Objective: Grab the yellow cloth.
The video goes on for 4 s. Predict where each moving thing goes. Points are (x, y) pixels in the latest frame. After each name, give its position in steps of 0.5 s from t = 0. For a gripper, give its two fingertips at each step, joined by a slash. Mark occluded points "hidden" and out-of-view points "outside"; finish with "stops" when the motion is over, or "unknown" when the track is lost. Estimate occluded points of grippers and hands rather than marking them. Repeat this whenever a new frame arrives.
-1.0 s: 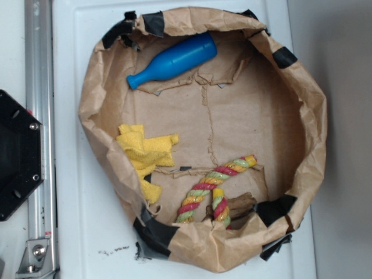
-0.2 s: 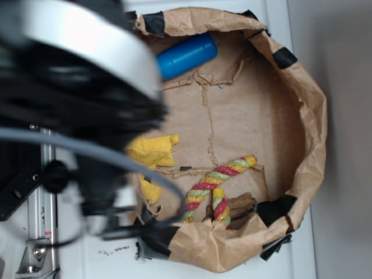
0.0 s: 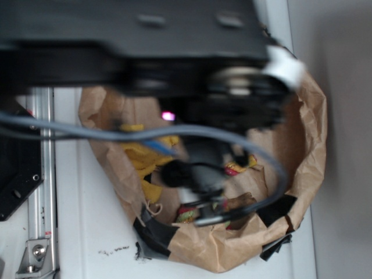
yellow cloth: (145, 156) (145, 156) (143, 156) (138, 157) (142, 159) (142, 159) (141, 160) stops
black robot gripper: (168, 117)/(177, 167) (178, 125)/(186, 167) (130, 134)/(135, 169) (122, 137)/(125, 166) (129, 131)/(135, 172) (132, 132)/(138, 175) (130, 136)/(135, 175) (128, 140)/(132, 175) (127, 143)/(131, 176)

